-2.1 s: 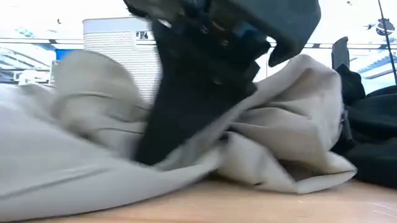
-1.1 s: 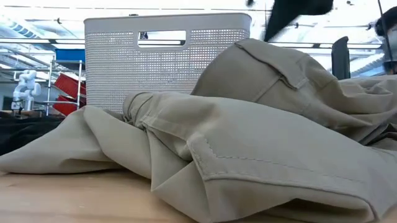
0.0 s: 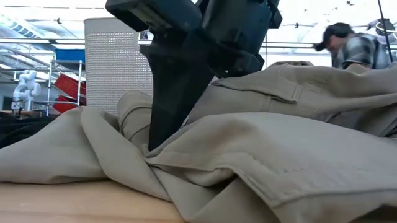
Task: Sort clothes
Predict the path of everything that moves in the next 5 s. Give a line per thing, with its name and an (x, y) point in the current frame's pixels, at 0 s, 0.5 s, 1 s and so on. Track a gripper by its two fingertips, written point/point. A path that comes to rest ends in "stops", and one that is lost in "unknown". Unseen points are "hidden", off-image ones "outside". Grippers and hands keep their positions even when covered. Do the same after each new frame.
beige trousers: (226, 142) (223, 142) (205, 87) (208, 56) (109, 22) (189, 6) (223, 26) (208, 52) (208, 65) stops
right gripper: (152, 152)/(208, 127) (160, 162)/(174, 155) outside outside outside outside outside (185, 51)/(196, 51) (183, 71)/(198, 71) (177, 62)/(205, 62) (192, 34)/(215, 34)

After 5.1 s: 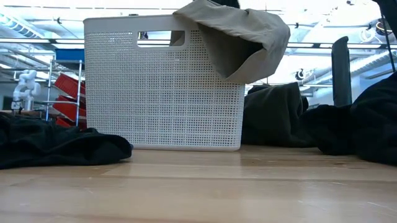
beige trousers: (208, 68) (208, 68) (208, 68) (208, 68) (208, 68) (208, 68) (208, 69) (207, 69) (207, 67) (203, 63) (186, 70)
right gripper: (195, 28)/(217, 28) outside (303, 21)/(312, 21) (300, 23)/(308, 25) (295, 27)/(302, 31) (290, 31)/(297, 37) (285, 33)/(290, 41) (279, 36)/(283, 44) (266, 25)/(269, 31) (245, 0)/(249, 0) outside

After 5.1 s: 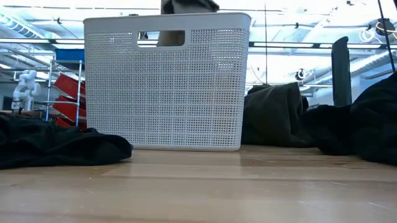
beige trousers: (183, 71) (176, 89) (173, 97) (172, 99) (172, 99) (172, 99) (172, 99) (172, 99) (172, 99) (172, 99) (169, 99)
right gripper: outside (171, 60)/(179, 62) (165, 90)/(178, 92) (165, 77)/(187, 80) (176, 43)/(195, 46) outside outside outside (331, 69)/(335, 66) (296, 106)/(291, 93) (274, 103)/(272, 96)

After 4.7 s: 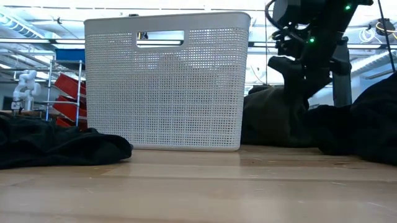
beige trousers: (172, 99) (166, 99) (159, 98) hidden hidden hidden hidden hidden hidden hidden hidden
white laundry basket: (166, 82) (160, 81) (154, 80) (141, 81) (129, 87) (114, 89) (110, 90) (110, 90) (105, 92) (103, 94) (103, 95)
left gripper: outside outside outside outside outside outside outside (57, 44)/(63, 42) (49, 94)/(54, 88) (52, 110)/(56, 107) (72, 77)/(76, 74)
right gripper: (293, 121)/(287, 105) (261, 90)/(263, 89) (229, 60)/(239, 73) (151, 66)/(166, 84) (91, 54)/(109, 67) (66, 45)/(86, 61) (74, 68)/(95, 84) (147, 41)/(163, 50) outside (214, 0)/(225, 7) (242, 20)/(253, 21)

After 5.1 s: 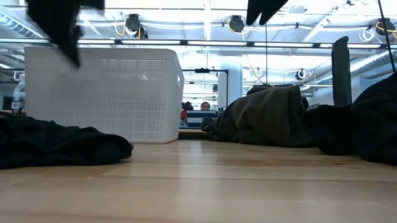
black sweatshirt: (363, 125) (363, 125) (364, 130) (265, 116) (140, 96) (48, 89) (79, 121) (72, 123) (62, 131) (65, 138) (65, 139)
left gripper: (77, 68)/(80, 66) outside outside outside outside outside outside outside outside outside (0, 84)/(9, 71)
right gripper: (249, 25)/(261, 25) (352, 84)/(338, 71) (382, 136)/(366, 125) outside outside outside outside outside (140, 0)/(164, 4) outside outside

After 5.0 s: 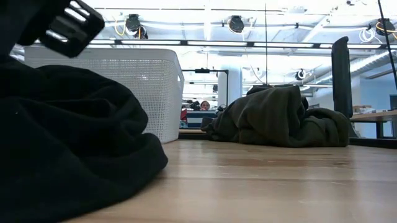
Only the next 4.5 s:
black sweatshirt: (65, 139) (66, 139) (66, 141) (83, 111) (83, 95) (66, 104) (62, 111) stops
left gripper: (0, 84)/(9, 71) (55, 87)/(50, 74) (59, 155)/(53, 133) (100, 74)/(103, 62) (97, 28)/(107, 22) (52, 60)/(63, 56) (40, 103)/(53, 100) (33, 105)/(45, 102) (33, 66)/(42, 60) outside

